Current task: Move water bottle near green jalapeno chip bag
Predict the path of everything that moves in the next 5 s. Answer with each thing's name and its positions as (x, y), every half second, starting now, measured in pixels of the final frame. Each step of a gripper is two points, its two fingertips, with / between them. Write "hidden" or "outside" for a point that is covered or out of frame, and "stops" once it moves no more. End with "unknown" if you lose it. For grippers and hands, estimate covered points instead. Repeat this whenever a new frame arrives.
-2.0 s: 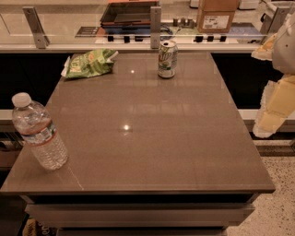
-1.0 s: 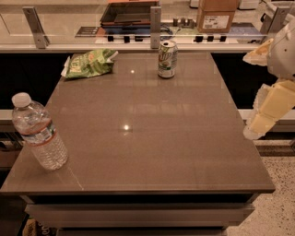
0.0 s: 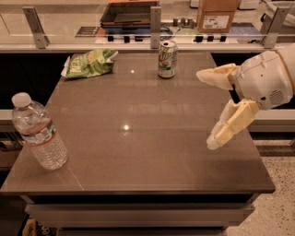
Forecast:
robot gripper with yellow fingers: (197, 74)/(210, 146) (184, 70)/(197, 145) (181, 69)/(190, 143) (173, 69)/(176, 142) (155, 71)/(152, 144) (135, 82)/(132, 155) (117, 94)/(112, 165) (97, 97)/(89, 169) (81, 97)/(69, 169) (72, 96)/(50, 169) (61, 97)/(31, 171)

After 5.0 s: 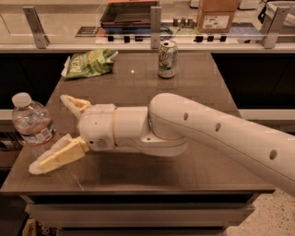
clear plastic water bottle: (41, 133) (41, 133) (41, 133) (39, 133) (37, 134) (38, 130) (43, 116) (53, 90) (59, 77) (62, 63) (65, 50)
robot gripper with yellow fingers: (61, 97)/(31, 171) (51, 97)/(20, 169) (42, 100)/(12, 163) (37, 105)/(11, 155) (32, 109)/(11, 147) (31, 108)/(12, 136) (38, 94)/(18, 121) (50, 72)/(29, 90) (56, 59)/(36, 75) (58, 47)/(39, 61) (60, 34)/(42, 47)

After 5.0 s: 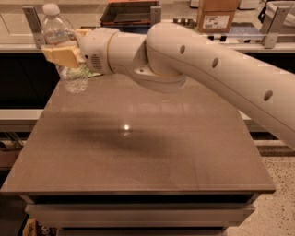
clear plastic water bottle: (65, 50) (72, 40) (77, 38) (80, 40) (83, 45) (83, 49) (82, 53) (82, 56) (83, 58) (83, 60) (82, 61)
robot gripper with yellow fingers: (60, 34)/(42, 47) (68, 26)/(52, 38) (73, 25)/(58, 36) (76, 28)/(63, 38) (80, 33)/(67, 44) (80, 37)/(67, 47) (79, 41)/(66, 51) (80, 44)/(66, 53) (80, 45)/(67, 54) (80, 47)/(67, 57) (78, 49)/(65, 59)

